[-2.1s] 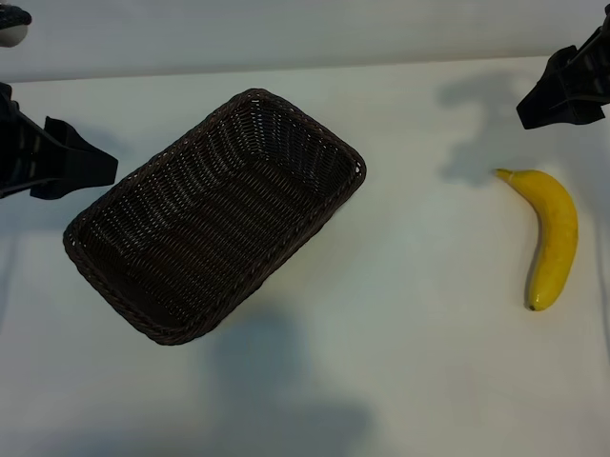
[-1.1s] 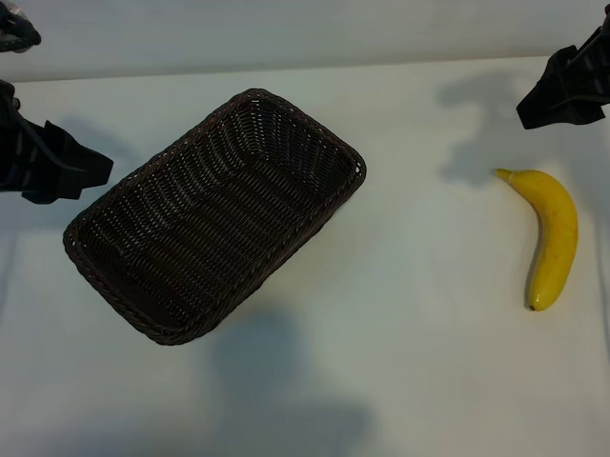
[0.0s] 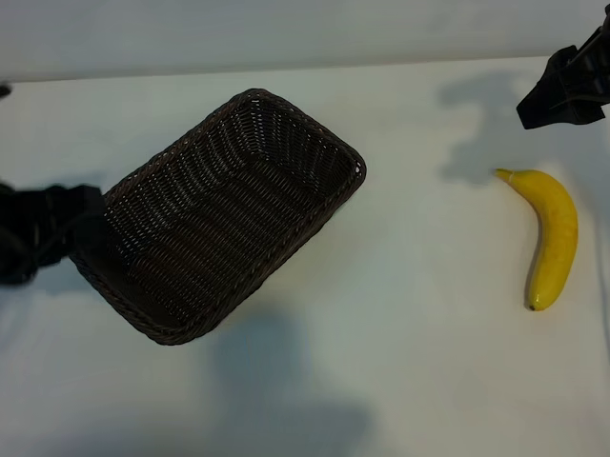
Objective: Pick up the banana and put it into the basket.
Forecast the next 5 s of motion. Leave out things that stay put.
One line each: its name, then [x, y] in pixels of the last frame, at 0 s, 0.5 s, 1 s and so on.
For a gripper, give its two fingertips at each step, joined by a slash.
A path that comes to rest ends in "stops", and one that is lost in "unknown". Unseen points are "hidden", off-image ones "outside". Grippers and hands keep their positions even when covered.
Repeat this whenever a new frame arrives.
dark brown wicker basket: [215, 217] [215, 217] [215, 217] [215, 217] [215, 217] [216, 217] [232, 207] stops
robot's left gripper: [54, 252]/[100, 233] [26, 279]/[71, 253] outside/[33, 257] outside/[36, 271] [22, 295]/[58, 261] [43, 294]/[76, 258] [71, 286]/[101, 251] [74, 279]/[104, 244] [87, 280]/[117, 243] [91, 264]/[120, 227] [99, 261]/[124, 223]

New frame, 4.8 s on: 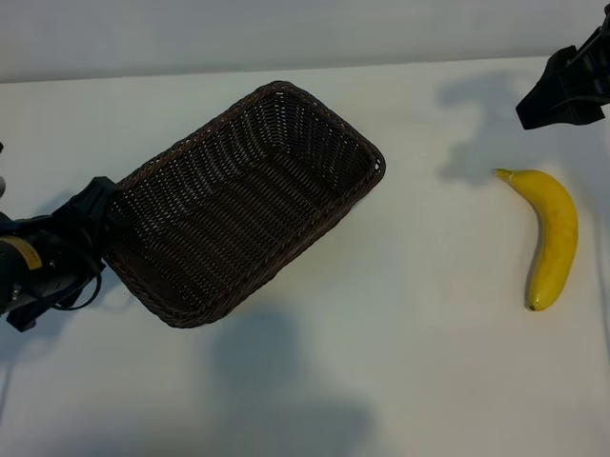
dark brown wicker basket: [235, 205] [235, 205] [235, 204] [235, 204] [232, 201] [261, 189] [292, 189] [311, 196] [290, 202] [283, 196] [303, 196]
robot's left gripper: [97, 260]/[123, 222] [100, 264]/[126, 226] [106, 262]/[133, 225] [115, 278]/[141, 243] [125, 262]/[133, 251] [117, 234]/[128, 226] [181, 164]/[190, 158] [191, 202]/[201, 197] [174, 187]/[185, 184] [166, 177]/[177, 175] [197, 173]/[207, 170]

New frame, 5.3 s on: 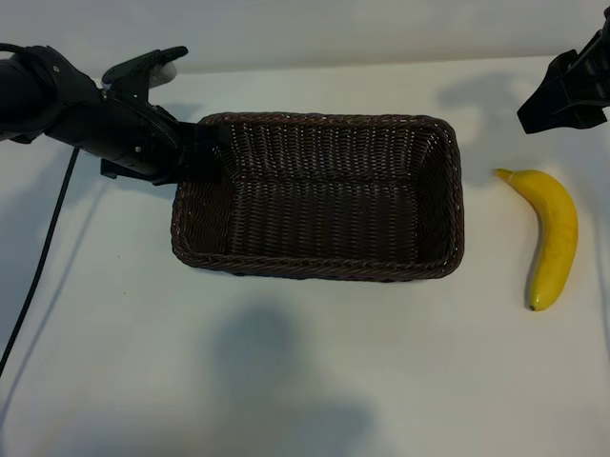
dark brown wicker basket: [319, 197] [328, 203] stops
robot's left gripper: [208, 174]/[218, 172] [208, 183]/[238, 173] [197, 160]/[236, 149] [142, 134]/[187, 130] [60, 132]/[110, 131] [84, 123]/[130, 128] [61, 127]/[110, 137] stops
robot's right gripper: [527, 120]/[571, 104] [527, 121]/[571, 104] [527, 121]/[571, 104] [527, 123]/[572, 106] [528, 123]/[572, 106] [553, 128]/[601, 109] [562, 110]/outside [546, 127]/[597, 111] [548, 162]/[597, 147] [542, 181]/[589, 168] [540, 189]/[588, 179]

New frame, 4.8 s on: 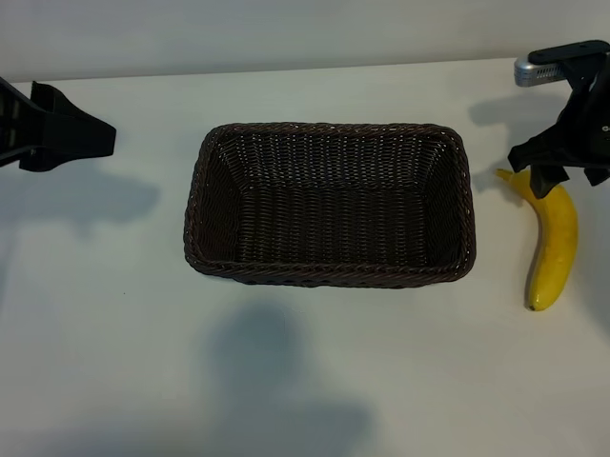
robot's right gripper: [537, 191]/[584, 179] [549, 190]/[597, 180] [544, 201]/[591, 192] [536, 220]/[580, 211] [530, 225]/[573, 217] [529, 224]/[572, 215] [529, 223]/[572, 215] [529, 224]/[572, 215] [528, 228]/[570, 219] [526, 233]/[567, 224] [531, 236]/[561, 230]

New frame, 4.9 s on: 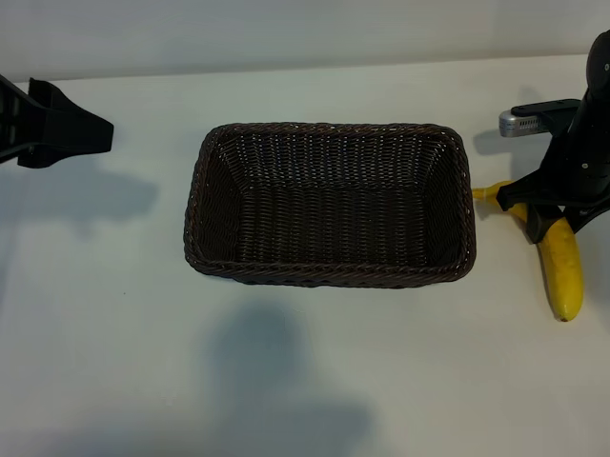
yellow banana: [545, 239] [561, 189] [523, 163] [465, 155] [384, 190] [360, 175] [354, 161] [339, 181] [325, 202] [321, 207] [321, 207]
robot's right gripper: [531, 236]/[561, 230] [547, 204]/[579, 197] [545, 126]/[581, 122] [449, 152]/[480, 141] [365, 196]/[392, 181] [345, 179]/[370, 163] [339, 166]/[363, 147] [335, 179]/[359, 162] [334, 184]/[376, 157] [426, 119]/[473, 94] [528, 99]/[580, 81]

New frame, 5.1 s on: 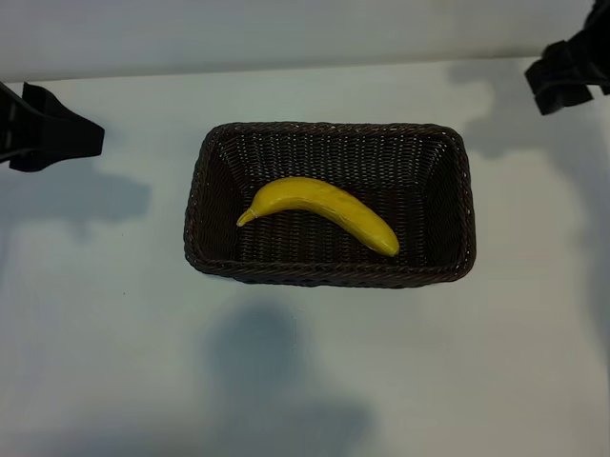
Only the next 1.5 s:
robot's right gripper: [543, 104]/[595, 87] [555, 120]/[607, 103] [541, 96]/[590, 80] [543, 100]/[592, 83]

